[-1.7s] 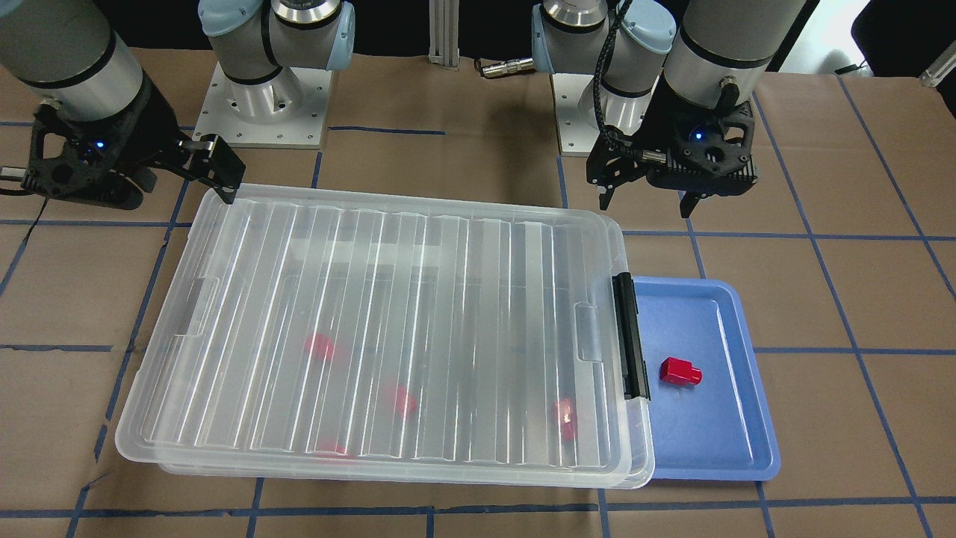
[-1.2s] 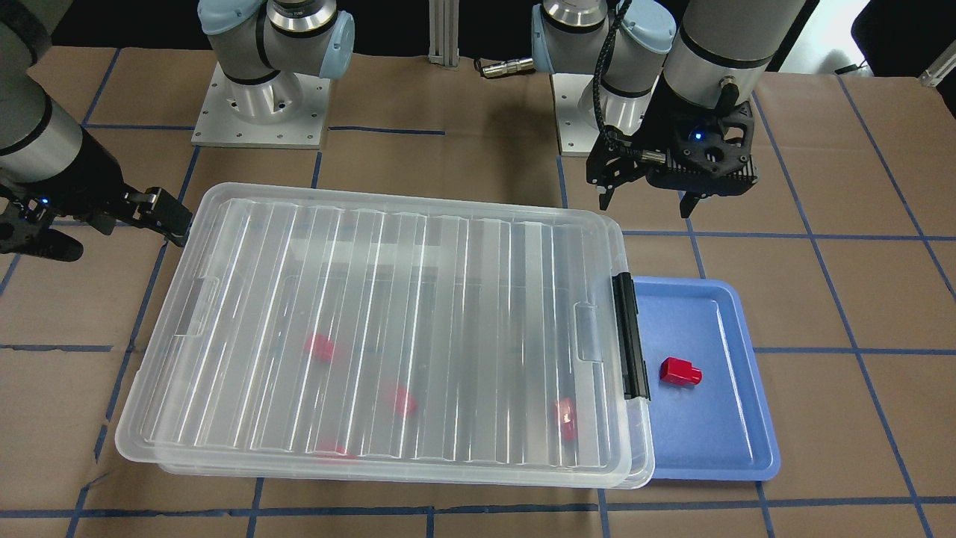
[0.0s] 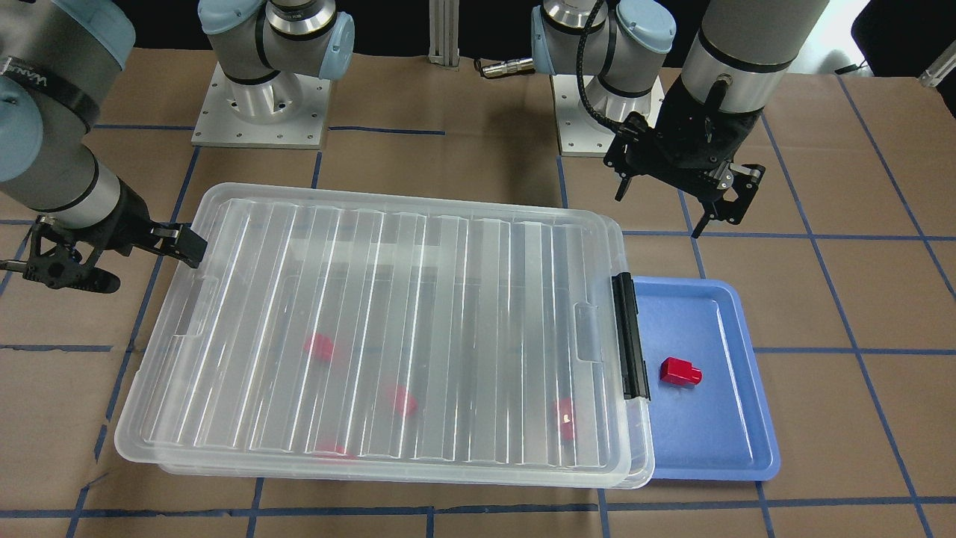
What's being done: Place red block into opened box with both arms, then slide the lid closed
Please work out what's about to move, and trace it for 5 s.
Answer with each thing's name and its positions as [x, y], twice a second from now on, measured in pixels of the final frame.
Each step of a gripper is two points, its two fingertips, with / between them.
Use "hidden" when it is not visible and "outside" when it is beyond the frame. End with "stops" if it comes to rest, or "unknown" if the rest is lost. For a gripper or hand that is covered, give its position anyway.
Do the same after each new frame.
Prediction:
clear plastic lid: [391, 330] [363, 330] [335, 329] [306, 329] [275, 326] [243, 323] [229, 321] stops
red block: [681, 372] [681, 372] [681, 372] [681, 372] [681, 372] [681, 372] [684, 370] [689, 366] [694, 362] [654, 347] [607, 329]
robot's left gripper: [692, 232]/[623, 198] [724, 251]/[677, 197] [743, 262]/[723, 202] [741, 284]/[731, 224] [725, 333]/[724, 276] [704, 377]/[704, 324] [689, 396]/[690, 345] [678, 391]/[680, 357] [691, 380]/[692, 361] [713, 334]/[712, 312] [651, 309]/[649, 286]
robot's right gripper: [196, 261]/[133, 250] [180, 277]/[116, 270] [143, 275]/[75, 271] [116, 269]/[45, 265] [77, 260]/[5, 255] [42, 249]/outside [15, 240]/outside outside [33, 203]/outside [170, 196]/[90, 182] [223, 194]/[145, 180]

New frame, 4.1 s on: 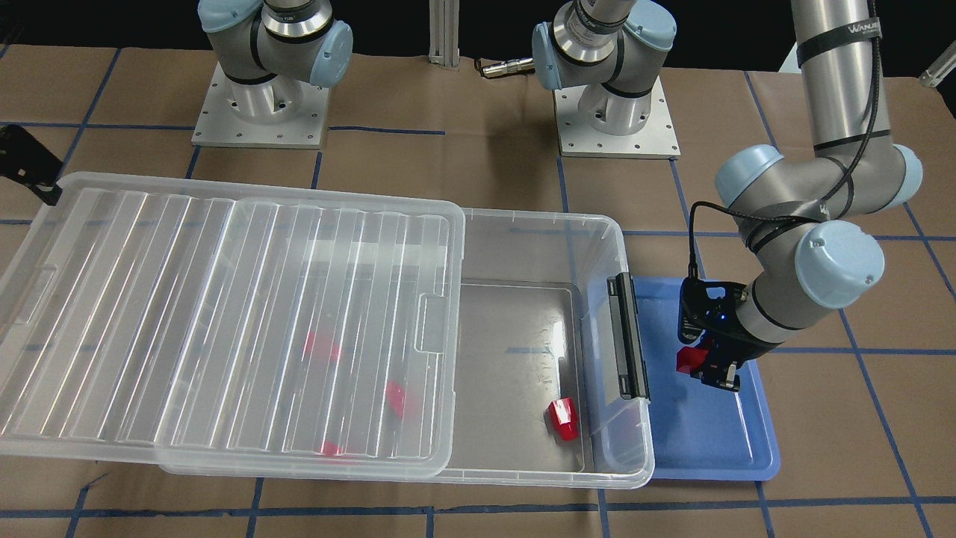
red block: [695, 362] [647, 344] [599, 326] [559, 319] [539, 339] [530, 349] stops
robot's left gripper: [696, 374]/[696, 354] [709, 327]/[708, 305] [636, 309]/[634, 286] [553, 334]/[551, 312] [533, 353]/[532, 332] [530, 361]/[530, 342] [529, 366]/[529, 344] [538, 381]/[534, 326] [556, 339]/[544, 278] [586, 280]/[547, 225] [632, 251]/[564, 217]
robot's right gripper: [54, 201]/outside [186, 195]/[106, 181] [224, 194]/[146, 180] [226, 194]/[149, 180] [228, 195]/[151, 180] [228, 197]/[152, 182] [226, 198]/[150, 184] [221, 199]/[144, 184] [102, 203]/[22, 185] outside outside

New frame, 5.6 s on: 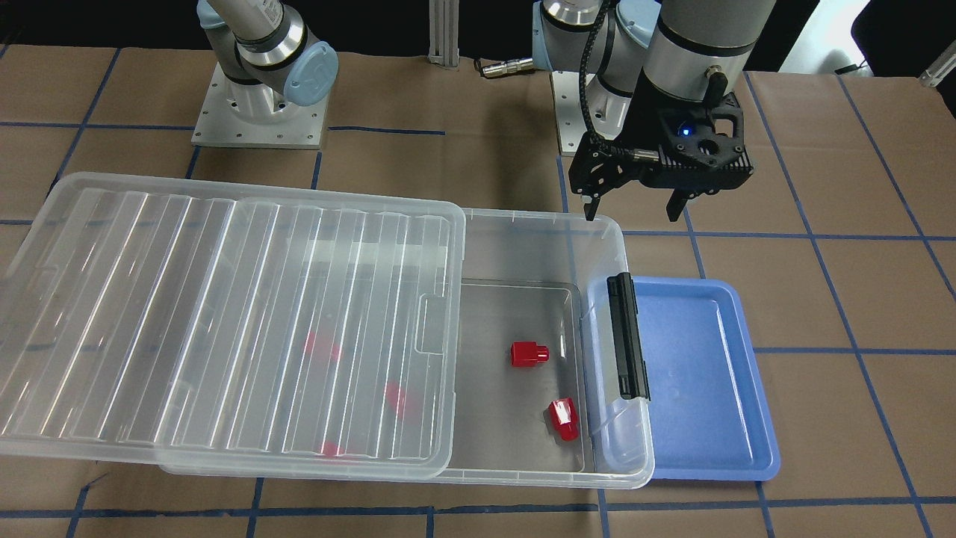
clear plastic lid: [229, 321] [248, 322] [274, 324] [315, 327] [346, 329] [369, 330] [381, 331] stops
robot's right gripper: outside [37, 268]/outside [66, 268]/[13, 257] [101, 273]/[45, 264] [136, 274]/[78, 265] [156, 274]/[97, 265] [166, 271]/[109, 262] [150, 271]/[89, 263] [179, 235]/[104, 229] [246, 205]/[169, 196] [250, 202]/[172, 194]

